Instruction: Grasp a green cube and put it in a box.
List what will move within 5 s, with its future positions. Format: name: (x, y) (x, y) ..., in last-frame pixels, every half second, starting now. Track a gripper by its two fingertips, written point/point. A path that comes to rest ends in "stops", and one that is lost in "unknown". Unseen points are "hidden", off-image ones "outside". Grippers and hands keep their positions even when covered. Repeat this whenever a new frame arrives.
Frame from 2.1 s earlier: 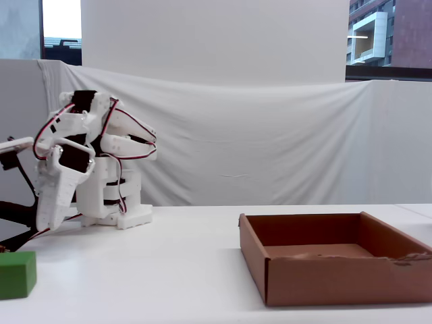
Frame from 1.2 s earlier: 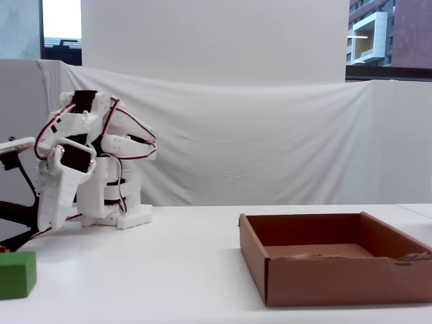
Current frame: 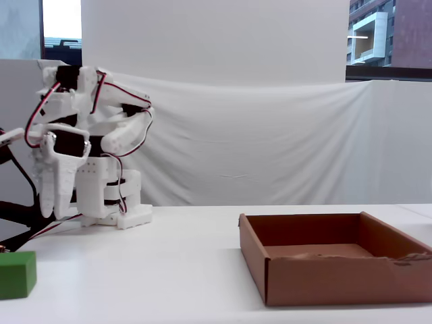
white robot gripper: (47, 216)/(59, 217) (37, 219)/(56, 221) (26, 223)/(53, 226) (11, 227)/(43, 231) (0, 233)/(31, 238) (0, 234)/(24, 240) (0, 242)/(27, 247) (0, 249)/(30, 253) (0, 261)/(35, 264) (0, 270)/(35, 273) (0, 277)/(38, 279)

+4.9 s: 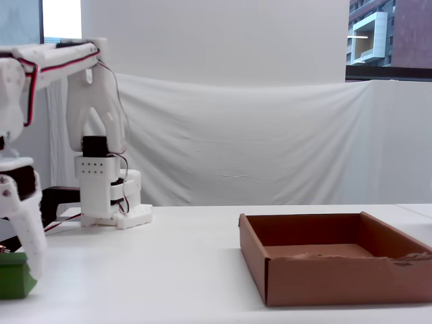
green cube: (13, 275) (17, 275) (18, 273) (50, 244) (82, 215) (118, 204) (155, 193) (191, 176) (208, 176) (235, 180) (257, 186)
white robot gripper: (0, 276)/(36, 278) (0, 281)/(45, 281) (0, 279)/(41, 277) (30, 249)/(74, 248) (59, 220)/(106, 219) (98, 209)/(141, 204) (136, 198)/(176, 189) (175, 185)/(210, 171) (191, 182)/(227, 172) (218, 186)/(254, 174) (243, 192)/(275, 178)

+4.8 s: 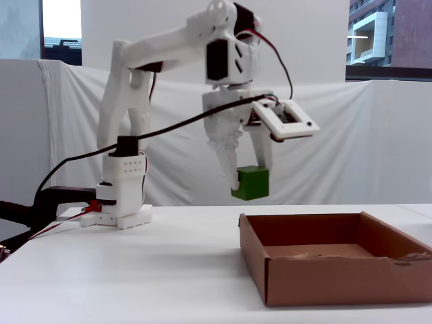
green cube: (250, 183) (269, 190) (273, 204) (281, 221) (282, 235) (281, 240) stops
white robot gripper: (235, 189)/(269, 176) (255, 197)/(284, 183) (260, 211)/(290, 196) (266, 228)/(295, 214) (269, 242)/(295, 227) (269, 245)/(297, 231) (270, 233)/(298, 225) (212, 215)/(247, 208) (139, 195)/(184, 189) (87, 204)/(125, 203) (60, 223)/(83, 225)

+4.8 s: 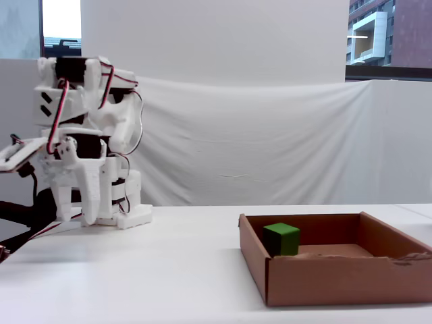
white robot gripper: (65, 221)/(90, 224) (52, 226)/(72, 226) (42, 229)/(57, 228) stops

